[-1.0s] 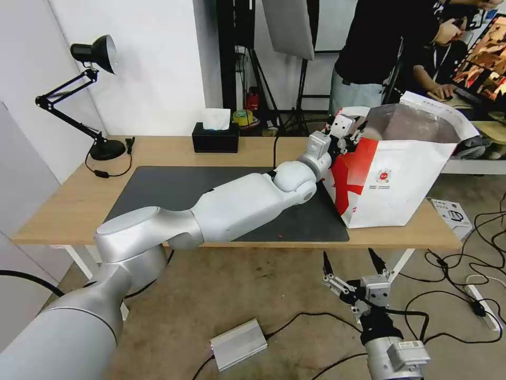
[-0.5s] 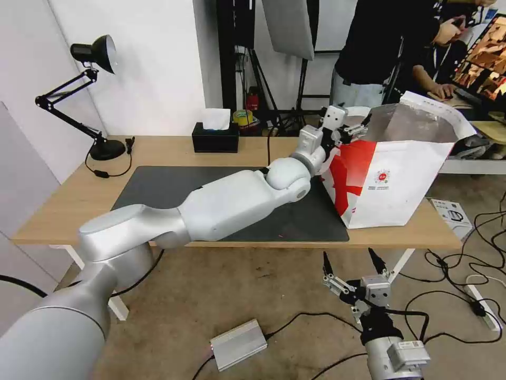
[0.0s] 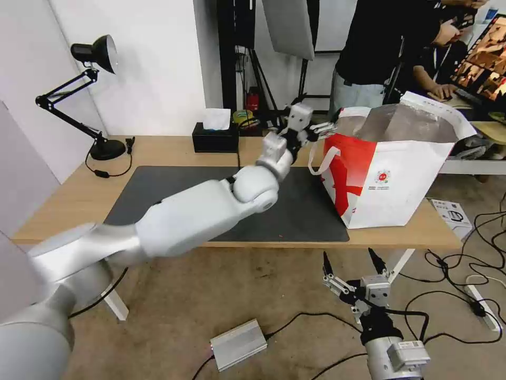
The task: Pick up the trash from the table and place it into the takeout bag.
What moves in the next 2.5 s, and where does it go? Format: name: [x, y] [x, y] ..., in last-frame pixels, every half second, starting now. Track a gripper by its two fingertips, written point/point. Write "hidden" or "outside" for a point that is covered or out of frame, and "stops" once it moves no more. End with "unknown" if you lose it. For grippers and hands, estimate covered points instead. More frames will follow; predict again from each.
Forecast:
robot's left gripper: [303, 96]/[339, 111] [254, 115]/[291, 129] [200, 148]/[238, 158] [145, 176]/[188, 183] [106, 205]/[154, 203] [112, 239]/[160, 234]

